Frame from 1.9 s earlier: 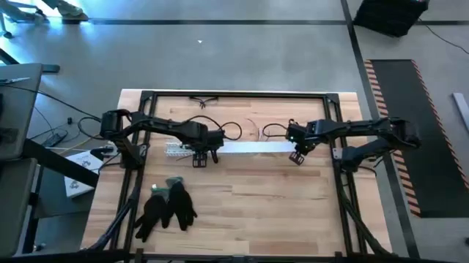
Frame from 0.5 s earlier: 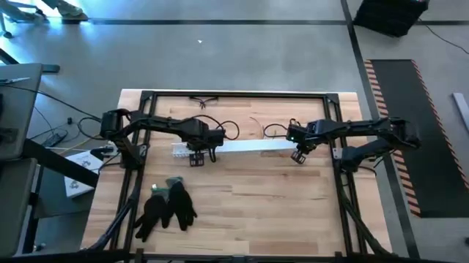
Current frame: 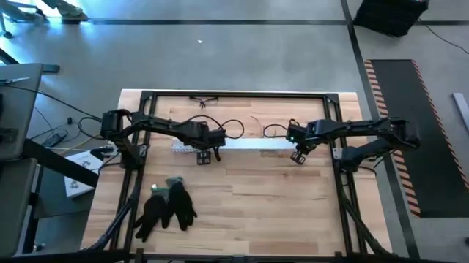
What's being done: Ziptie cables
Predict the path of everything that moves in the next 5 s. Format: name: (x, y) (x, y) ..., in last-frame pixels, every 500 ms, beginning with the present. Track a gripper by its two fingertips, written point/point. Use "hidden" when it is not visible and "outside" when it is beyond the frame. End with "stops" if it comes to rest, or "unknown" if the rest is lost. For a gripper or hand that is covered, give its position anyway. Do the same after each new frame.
white slotted cable duct with wires: (235, 145) (234, 147) (231, 146) (227, 147) (224, 147) (229, 148) (229, 145) (230, 145) (230, 144) (230, 144) (233, 141)
left gripper: (216, 150)/(216, 141) (216, 151)/(216, 142) (214, 151)/(214, 142) (212, 152)/(212, 142) (210, 152)/(210, 142) (212, 153)/(212, 142) (209, 149)/(209, 139) (204, 148)/(204, 138) (199, 147)/(199, 137) (194, 146)/(194, 137) (200, 141)/(200, 132)

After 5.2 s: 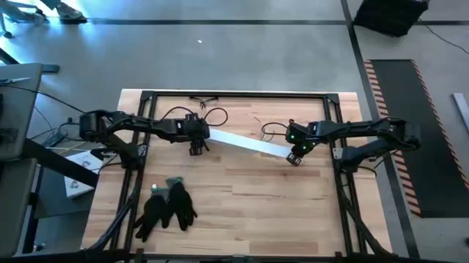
white slotted cable duct with wires: (234, 140) (235, 141) (237, 142) (238, 139) (235, 139) (231, 145) (232, 148) stops
left gripper: (202, 139)/(202, 130) (203, 142)/(203, 132) (204, 141)/(204, 131) (207, 134)/(207, 124) (209, 138)/(209, 129) (211, 151)/(211, 141) (212, 153)/(211, 143) (211, 152)/(210, 142) (212, 153)/(211, 143) stops
right gripper: (286, 148)/(289, 141) (286, 148)/(289, 141) (286, 148)/(289, 141) (286, 148)/(289, 141) (286, 148)/(289, 141) (287, 148)/(289, 141) (287, 148)/(289, 141) (286, 148)/(288, 141) (285, 147)/(288, 141) (286, 143)/(288, 137) (287, 137)/(290, 131)

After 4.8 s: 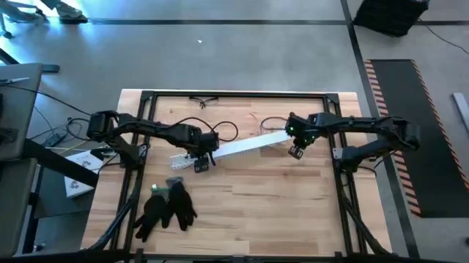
left gripper: (212, 156)/(210, 145) (210, 156)/(209, 146) (210, 151)/(210, 142) (213, 151)/(213, 142) (213, 151)/(213, 142) (214, 149)/(213, 140) (215, 148)/(213, 138) (205, 147)/(203, 138) (197, 147)/(195, 138) (199, 148)/(197, 139) (201, 148)/(199, 140)

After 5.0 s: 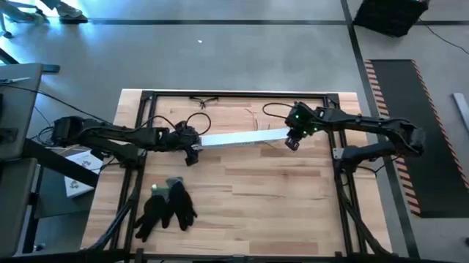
white slotted cable duct with wires: (229, 140) (229, 140) (228, 141) (227, 141) (225, 141) (227, 140) (228, 140) (232, 139) (237, 137) stops
left gripper: (201, 148)/(199, 140) (201, 148)/(199, 140) (204, 150)/(202, 141) (204, 150)/(202, 141) (203, 151)/(202, 142) (201, 152)/(199, 142) (200, 155)/(198, 145) (204, 155)/(202, 145) (209, 152)/(207, 143) (211, 150)/(209, 140) (211, 148)/(210, 139)

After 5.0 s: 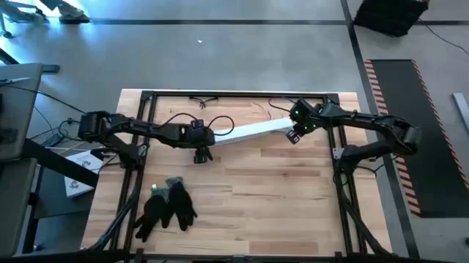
white slotted cable duct with wires: (238, 134) (236, 133) (234, 132) (234, 132) (243, 137) (251, 140) (254, 139) (256, 140) stops
left gripper: (211, 148)/(210, 139) (210, 148)/(208, 139) (210, 150)/(207, 141) (209, 152)/(206, 143) (218, 153)/(217, 143) (221, 155)/(221, 145) (219, 154)/(218, 144) (216, 152)/(215, 143) (210, 152)/(208, 144) (204, 152)/(202, 144) (197, 152)/(194, 145)
right gripper: (287, 129)/(290, 123) (287, 128)/(290, 123) (284, 127)/(287, 121) (272, 122)/(277, 116) (253, 135)/(251, 123) (245, 149)/(242, 134) (244, 149)/(241, 135) (244, 149)/(241, 135) (242, 147)/(239, 133) (241, 138)/(240, 122) (273, 123)/(273, 109)

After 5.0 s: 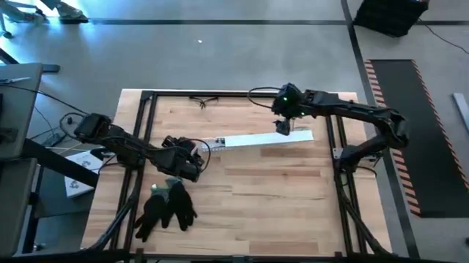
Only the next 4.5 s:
white slotted cable duct with wires: (257, 141) (257, 141) (256, 141) (255, 141) (254, 140) (253, 139) (251, 141) (249, 143) stops
left gripper: (197, 152)/(194, 145) (196, 151)/(196, 146) (196, 152)/(196, 147) (196, 153)/(196, 149) (199, 152)/(197, 147) (200, 151)/(199, 146) (200, 151)/(199, 145) (200, 151)/(198, 144) (206, 149)/(204, 143) (210, 150)/(208, 145)
right gripper: (273, 123)/(273, 109) (293, 125)/(295, 113) (293, 129)/(296, 118) (293, 132)/(296, 123) (292, 133)/(295, 125) (291, 132)/(294, 126) (290, 134)/(293, 127) stops

